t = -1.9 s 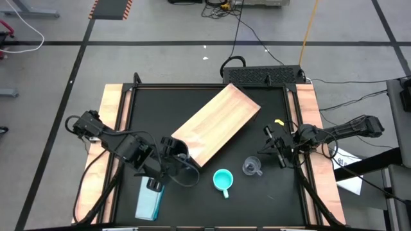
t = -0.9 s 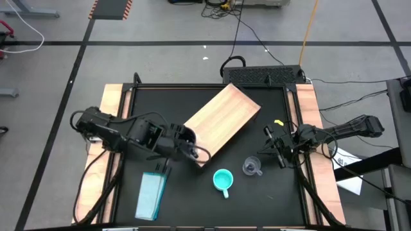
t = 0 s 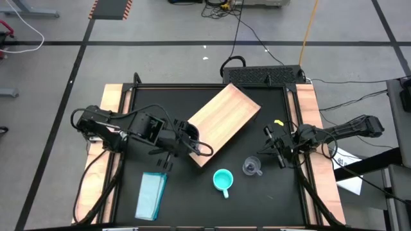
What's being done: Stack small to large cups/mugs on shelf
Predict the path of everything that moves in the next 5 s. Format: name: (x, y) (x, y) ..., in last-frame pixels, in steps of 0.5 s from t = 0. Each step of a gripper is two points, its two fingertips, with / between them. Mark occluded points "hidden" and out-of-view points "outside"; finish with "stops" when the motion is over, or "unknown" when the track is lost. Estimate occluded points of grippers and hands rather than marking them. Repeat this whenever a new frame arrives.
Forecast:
dark navy mug: (187, 135) (193, 127) (195, 125) (196, 126) (196, 127) (197, 128) (197, 131) (195, 134) stops
left gripper: (183, 141)/(182, 144) (187, 133)/(187, 136) (188, 131)/(187, 134) (190, 131)/(190, 135) (190, 133)/(190, 136) (191, 133)/(190, 137) (191, 136)/(190, 139) (190, 139)/(188, 142) stops

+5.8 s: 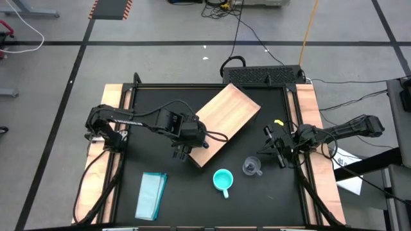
left gripper: (190, 139)/(189, 142) (190, 139)/(188, 142) (189, 138)/(188, 142) (189, 138)/(187, 142) (189, 136)/(187, 145) (189, 134)/(185, 147) (186, 133)/(182, 146) (182, 132)/(179, 145) (179, 131)/(176, 144) (173, 131)/(171, 144) (168, 136)/(166, 144)

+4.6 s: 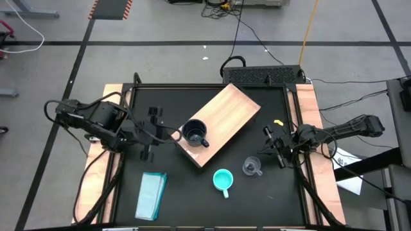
left gripper: (172, 131)/(170, 144) (167, 138)/(166, 144) (165, 143)/(165, 145) (167, 146)/(166, 148) (169, 150)/(168, 152) (164, 149)/(164, 151) (162, 149)/(161, 150) stops

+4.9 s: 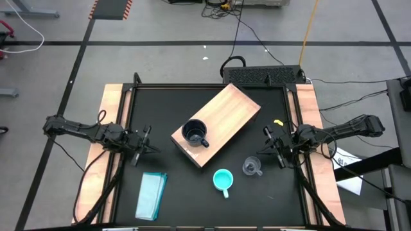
right gripper: (256, 151)/(257, 153) (255, 153)/(256, 155) (254, 154)/(255, 156) (252, 155)/(253, 157) (249, 157)/(249, 158) (246, 161)/(247, 163) (243, 167)/(244, 169) (236, 168)/(237, 170) (227, 169)/(229, 171) (221, 169)/(222, 171) (222, 166)/(223, 167)

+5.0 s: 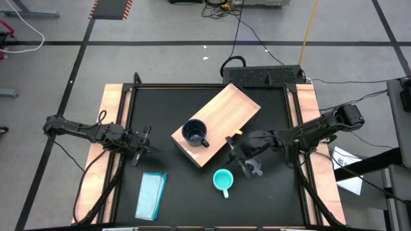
right gripper: (222, 166)/(223, 167) (222, 165)/(223, 167) (222, 169)/(224, 171) (221, 175)/(223, 176) (222, 173)/(224, 174) (222, 173)/(223, 174) (222, 173)/(223, 174) (221, 172)/(223, 174) (218, 170)/(224, 177) stops

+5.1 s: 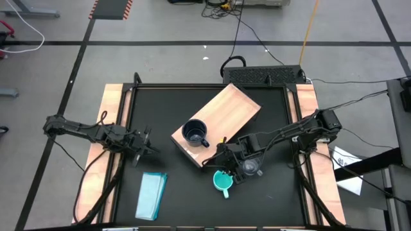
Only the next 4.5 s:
turquoise cup: (223, 181) (223, 181) (223, 181) (223, 181) (226, 181) (227, 181) (228, 181) (229, 179) (230, 176) (232, 171)
right gripper: (215, 169)/(223, 177) (215, 170)/(224, 178) (216, 170)/(224, 178) (217, 170)/(225, 178) (222, 171)/(227, 176) (226, 171)/(228, 174) (227, 170)/(230, 173) (230, 168)/(232, 171) (231, 165)/(234, 167) (234, 158)/(237, 161)

